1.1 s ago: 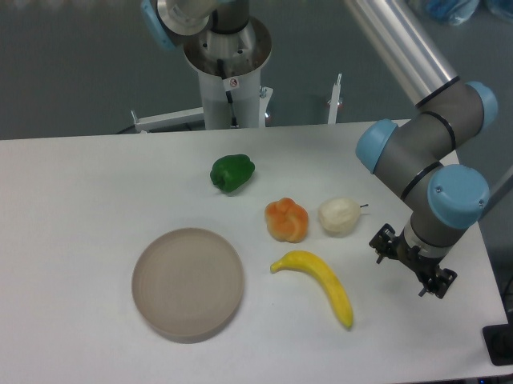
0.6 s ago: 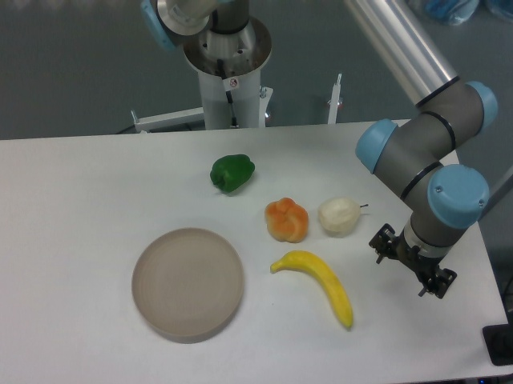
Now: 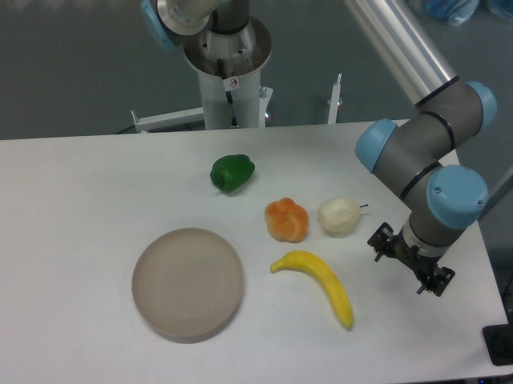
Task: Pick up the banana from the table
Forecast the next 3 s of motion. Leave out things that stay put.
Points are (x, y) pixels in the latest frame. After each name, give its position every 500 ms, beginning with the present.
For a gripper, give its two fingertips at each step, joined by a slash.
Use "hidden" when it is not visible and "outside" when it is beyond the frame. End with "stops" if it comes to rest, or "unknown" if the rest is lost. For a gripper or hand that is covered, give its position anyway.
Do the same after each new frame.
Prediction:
yellow banana: (323, 278) (323, 278) (323, 278) (323, 278) (323, 278) (324, 277) (338, 274)
gripper: (419, 289)/(380, 260) (412, 285)/(370, 261) (385, 293)/(341, 278) (364, 292)/(320, 285) (360, 291)/(318, 285) (348, 296)/(321, 294) (349, 296)/(336, 295)

